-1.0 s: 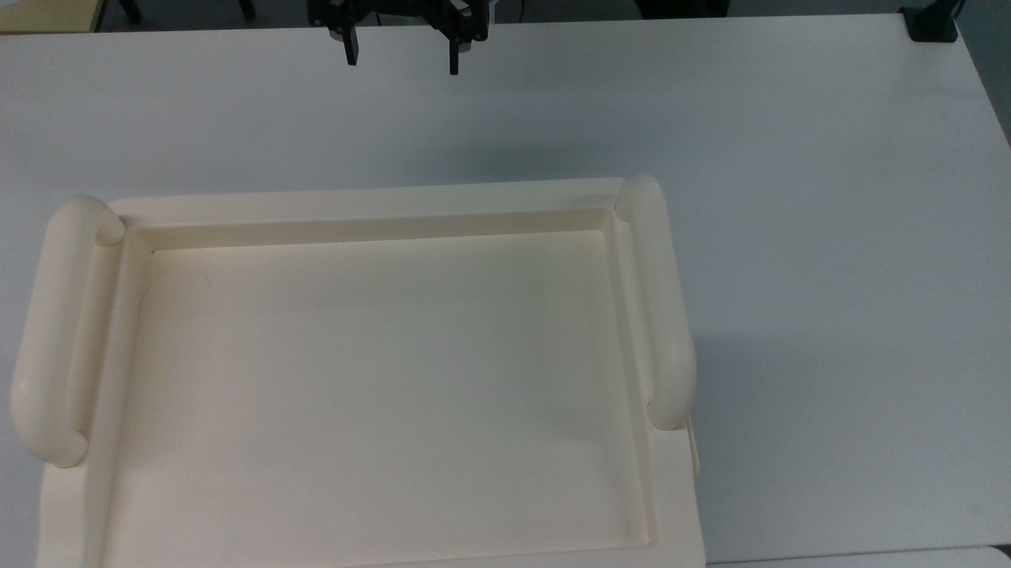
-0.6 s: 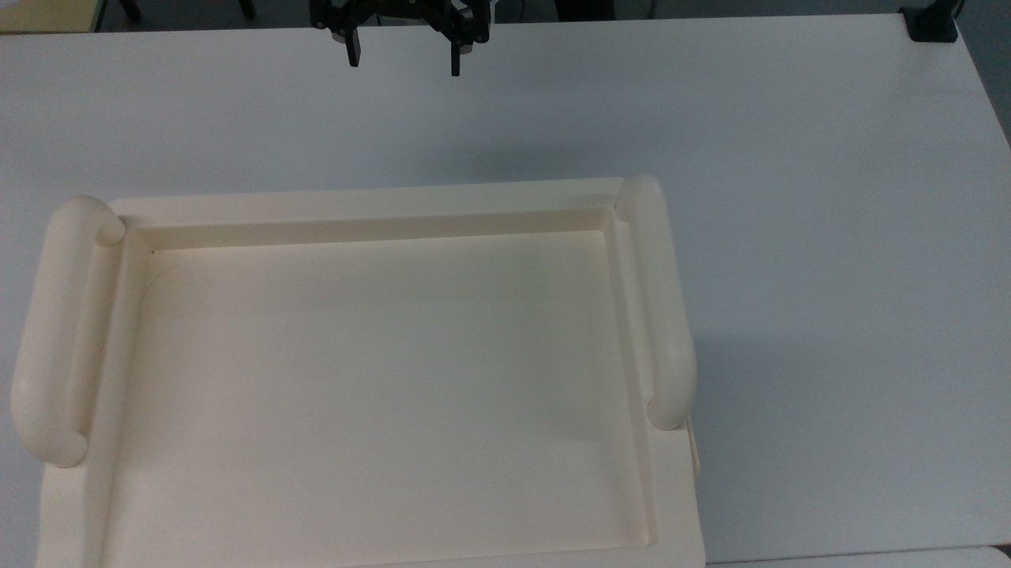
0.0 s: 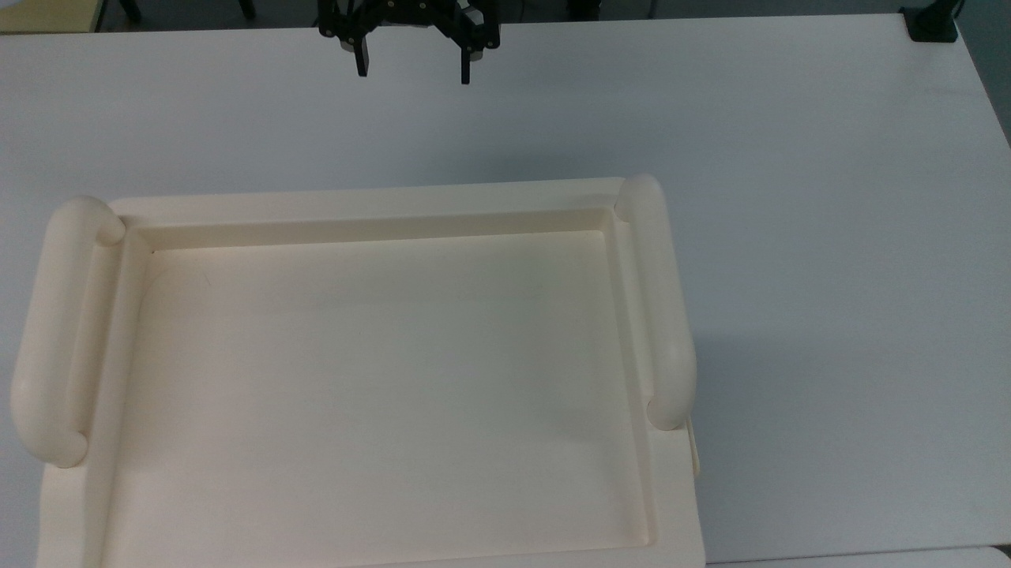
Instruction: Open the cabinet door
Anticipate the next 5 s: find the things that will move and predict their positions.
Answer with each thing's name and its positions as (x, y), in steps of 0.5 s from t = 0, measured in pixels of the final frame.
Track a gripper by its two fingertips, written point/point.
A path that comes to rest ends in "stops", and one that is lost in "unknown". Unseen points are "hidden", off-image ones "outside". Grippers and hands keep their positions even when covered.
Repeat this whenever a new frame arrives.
cream plastic cabinet door: hidden hidden hidden hidden hidden (389, 226) (380, 214) (369, 199) (364, 195) (334, 178) (271, 157)
gripper: (370, 69)/(463, 76) (424, 138)/(524, 136) (456, 214)/(564, 206) (512, 251)/(577, 244) (533, 252)/(551, 250) (516, 212)/(539, 211) (427, 120)/(518, 115) outside (477, 68)/(587, 51) (458, 130)/(558, 113) (387, 67)/(484, 55)

